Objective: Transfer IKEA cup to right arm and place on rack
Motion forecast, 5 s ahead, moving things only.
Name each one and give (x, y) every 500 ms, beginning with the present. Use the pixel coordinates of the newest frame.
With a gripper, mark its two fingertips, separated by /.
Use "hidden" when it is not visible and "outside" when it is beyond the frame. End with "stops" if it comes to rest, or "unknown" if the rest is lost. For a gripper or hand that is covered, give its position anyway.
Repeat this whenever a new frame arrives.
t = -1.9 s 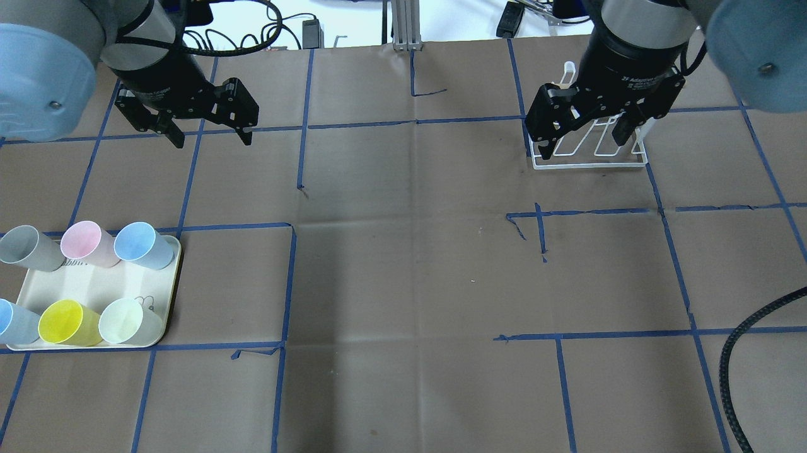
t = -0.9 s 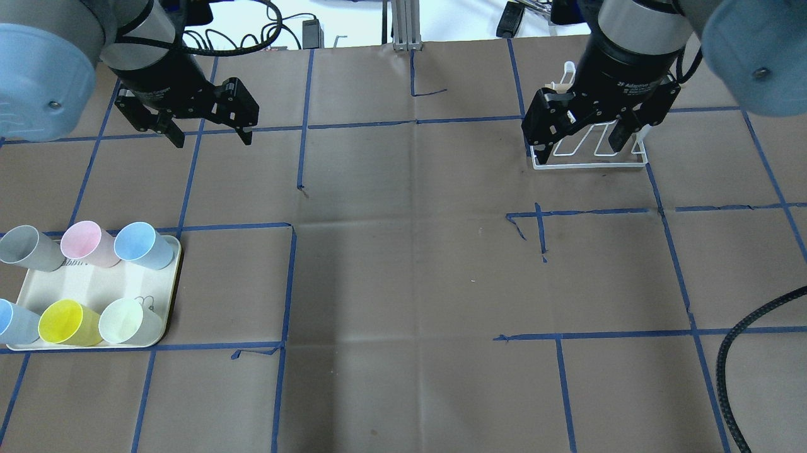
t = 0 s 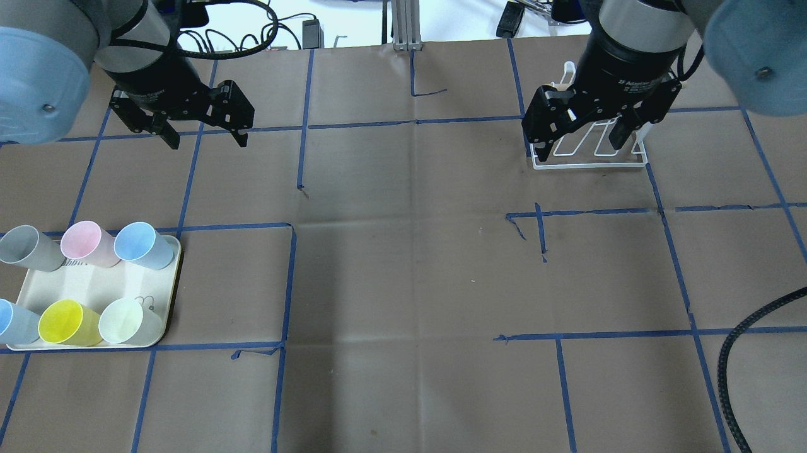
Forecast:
light blue cup: (144, 245) (144, 245) (144, 245) (144, 245) (144, 245) (144, 245) (142, 246) (139, 248) (126, 245) (88, 198) (89, 127)
robot's left gripper: (179, 144)/(241, 142) (116, 147)/(176, 143) (60, 181)/(117, 176) (100, 228)/(150, 223) (120, 243)/(167, 239) (128, 244)/(174, 239) (137, 246)/(173, 243) (153, 246)/(158, 246) (136, 236)/(138, 236) (89, 189)/(90, 189) (97, 113)/(98, 113)
robot's right gripper: (542, 157)/(609, 147) (542, 157)/(609, 147) (542, 157)/(610, 147) (542, 158)/(609, 148) (541, 158)/(609, 148) (541, 158)/(608, 148) (541, 159)/(609, 149) (542, 159)/(609, 149) (542, 158)/(609, 148) (527, 156)/(592, 153) (481, 148)/(527, 164)

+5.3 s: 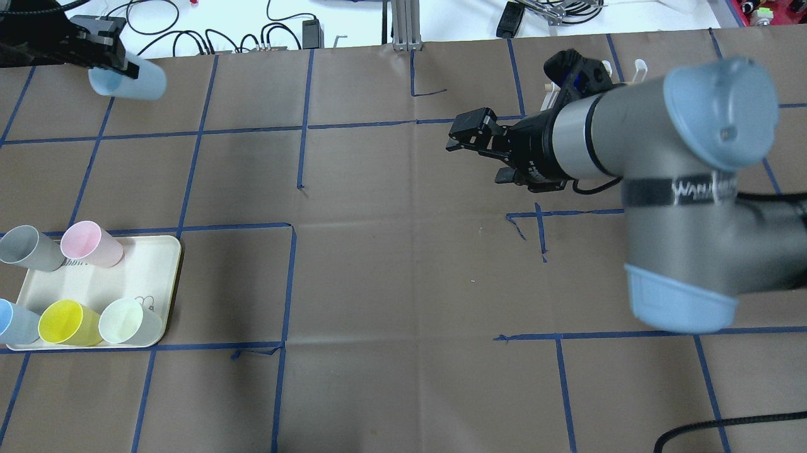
light blue cup: (127, 78) (209, 33) (274, 52) (327, 78) (348, 90) (392, 114) stops
robot's left gripper: (152, 57)/(153, 57) (216, 30)/(217, 30) (283, 58)/(284, 59) (329, 97)/(330, 98) (368, 122)/(370, 123) (392, 133)/(393, 133) stops
robot's right gripper: (445, 142)/(487, 177) (430, 119)/(453, 170) (429, 113)/(447, 167) (431, 80)/(443, 134) (441, 79)/(450, 132) (443, 84)/(451, 137) (447, 85)/(455, 138) (428, 91)/(437, 144) (412, 81)/(422, 134) (398, 73)/(409, 127) (394, 77)/(405, 130)

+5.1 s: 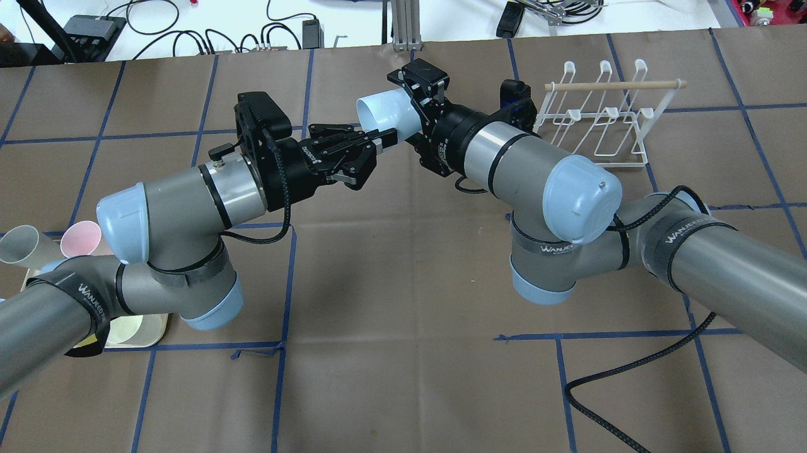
light blue cup: (393, 115) (393, 115) (392, 116) (392, 117) (391, 118) (391, 119) (396, 115) (439, 81) (485, 46) (537, 23) (572, 12)
robot's left gripper: (395, 133)/(396, 133) (395, 132)/(396, 133) (395, 131)/(396, 132) (394, 129)/(396, 130) (383, 121)/(398, 131) (335, 104)/(371, 126) (262, 96)/(300, 112) (212, 80)/(253, 82) (208, 80)/(258, 73) (195, 121)/(254, 118) (176, 152)/(239, 150)
robot's right gripper: (394, 77)/(404, 130) (393, 78)/(403, 127) (390, 84)/(398, 122) (390, 84)/(397, 121) (390, 84)/(397, 121) (389, 85)/(396, 120) (393, 80)/(400, 116) (433, 54)/(437, 90) (490, 2)/(499, 36) outside outside

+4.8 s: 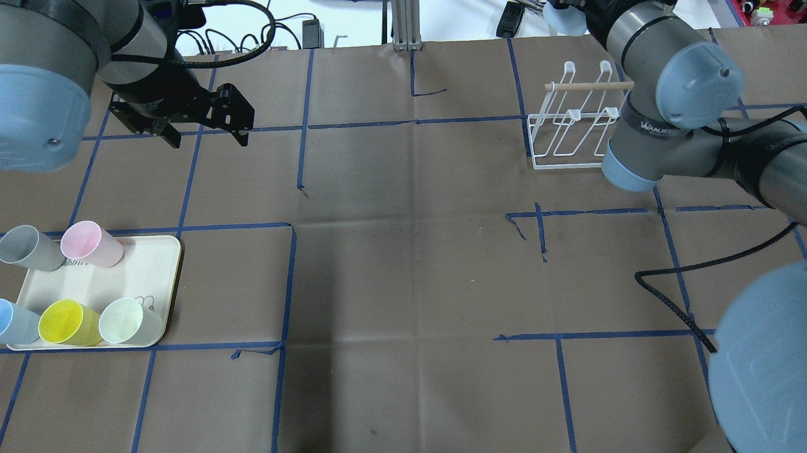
light blue cup: (566, 15) (577, 12) (571, 27) (566, 41) (562, 55) (560, 82) (560, 82) (560, 82) (560, 82) hidden hidden
white cup: (131, 322) (131, 322) (131, 322) (131, 322) (131, 322) (131, 322) (131, 322) (131, 323) (128, 323) (123, 317) (79, 276)
robot's left gripper: (180, 145)/(242, 143) (173, 157)/(237, 155) (114, 189)/(176, 187) (65, 276)/(123, 269) (78, 303)/(132, 294) (109, 315)/(159, 307) (121, 315)/(169, 308) (125, 316)/(167, 310) (147, 320)/(156, 319) (139, 311)/(140, 311) (86, 270)/(88, 270)
robot's right gripper: outside outside outside (553, 21)/(584, 18) (553, 38)/(583, 35) (547, 41)/(591, 38) (548, 35)/(595, 32) outside outside outside/(457, 21) outside/(452, 15)

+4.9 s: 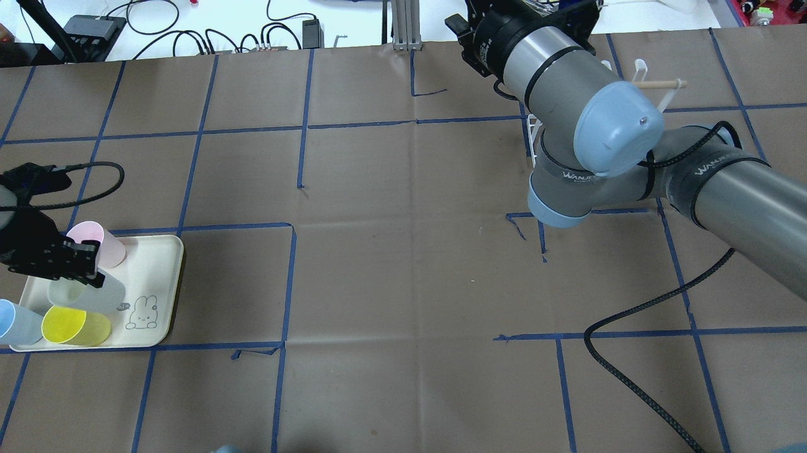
white cup: (87, 291) (43, 212) (86, 124) (143, 93) (199, 63) (253, 36) (279, 46) (307, 64) (327, 85) (331, 86) (338, 88)
robot's left gripper: (100, 282)/(101, 282) (42, 202)/(44, 202) (90, 119)/(92, 119) (147, 47)/(148, 47) (201, 25)/(201, 26) (247, 51)/(248, 52) (269, 66)/(270, 67) (307, 82)/(307, 83) (320, 103)/(321, 104) (323, 103)/(324, 104) (335, 106)/(335, 108)
robot's right gripper: outside/(451, 16) outside/(453, 12) outside/(451, 13) outside/(449, 15) outside/(448, 16) outside/(448, 26) outside/(431, 51) (407, 40)/(417, 95) (412, 28)/(418, 86) (405, 16)/(408, 75) (392, 34)/(394, 91)

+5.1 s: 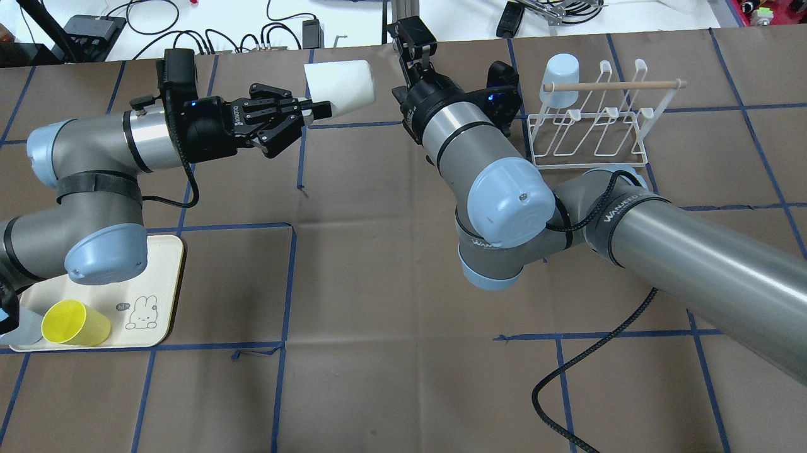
robot's right gripper: (391, 36)/(393, 93) (381, 46)/(383, 102) (371, 48)/(373, 105) (361, 45)/(364, 103) (360, 44)/(363, 102) (353, 56)/(357, 112) (349, 53)/(354, 110) (348, 50)/(353, 106) (347, 54)/(351, 100) stops

